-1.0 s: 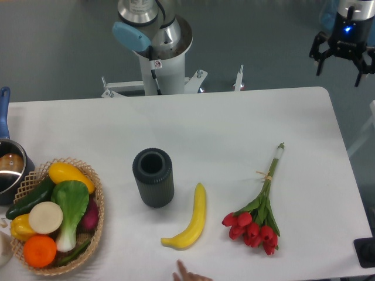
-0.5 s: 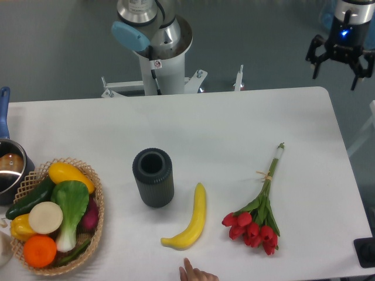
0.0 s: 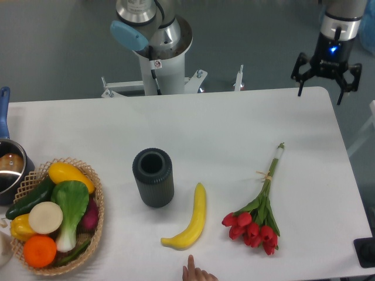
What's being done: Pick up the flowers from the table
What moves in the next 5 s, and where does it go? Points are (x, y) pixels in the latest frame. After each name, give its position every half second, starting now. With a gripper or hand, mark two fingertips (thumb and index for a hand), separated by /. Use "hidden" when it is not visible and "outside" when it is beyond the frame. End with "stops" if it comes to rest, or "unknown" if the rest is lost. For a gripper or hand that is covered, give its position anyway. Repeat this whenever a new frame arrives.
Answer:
human hand: (184, 266)/(191, 255) (185, 267)/(191, 255) (185, 266)/(190, 261) (186, 265)/(193, 260) (189, 263)/(198, 258) (184, 266)/(192, 264) (184, 269)/(190, 269) (184, 271)/(189, 270) (187, 273)/(193, 266) (168, 277)/(173, 270) (160, 266)/(166, 256)
gripper: (336, 101)/(300, 93) (333, 133)/(297, 128) (315, 162)/(282, 153) (292, 185)/(261, 172) (285, 198)/(256, 184) (288, 203)/(258, 189) (283, 207)/(254, 193) (276, 209)/(248, 194) (278, 208)/(250, 193) (272, 207)/(253, 197) (269, 206)/(255, 199)

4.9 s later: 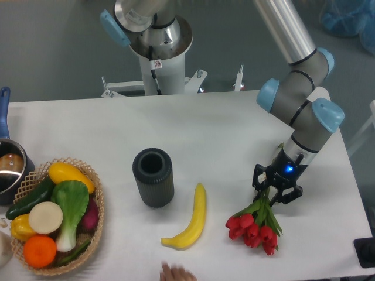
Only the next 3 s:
red tulip bouquet: (260, 211) (260, 211) (268, 212) (283, 206) (318, 181) (349, 139) (353, 125)
dark ribbed cylindrical vase: (154, 177) (156, 182) (158, 189) stops
human hand: (162, 272)/(165, 263) (146, 214)/(175, 197) outside outside outside outside outside
gripper: (269, 206)/(255, 199) (268, 205)/(257, 199) (273, 204)/(263, 198) (289, 194)/(278, 189) (320, 170)/(306, 166) (351, 127)/(336, 123) (354, 124)/(339, 120)

